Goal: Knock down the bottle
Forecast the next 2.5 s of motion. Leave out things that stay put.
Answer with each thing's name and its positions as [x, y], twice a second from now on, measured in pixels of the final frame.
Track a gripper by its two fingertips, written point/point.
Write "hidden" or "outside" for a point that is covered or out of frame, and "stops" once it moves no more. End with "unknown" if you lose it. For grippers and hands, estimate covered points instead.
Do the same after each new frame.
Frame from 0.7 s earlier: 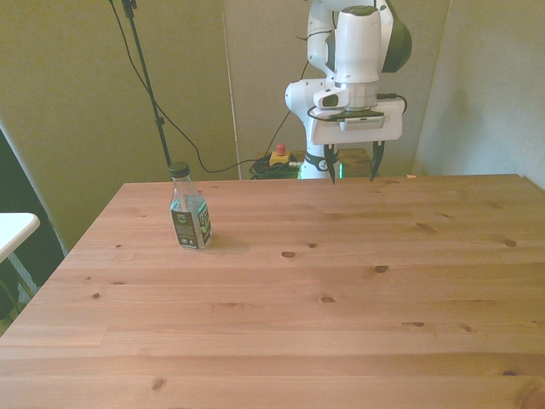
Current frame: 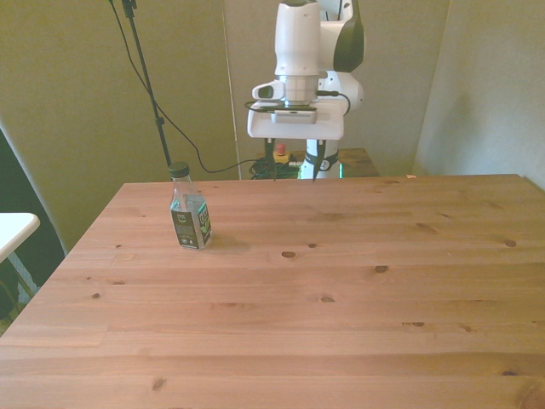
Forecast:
robot gripper: [274, 181]/[313, 182] [227, 181]/[265, 185] [211, 179]/[243, 182] [193, 176]/[210, 180] [185, 179]/[188, 180] [171, 181]/[175, 182]

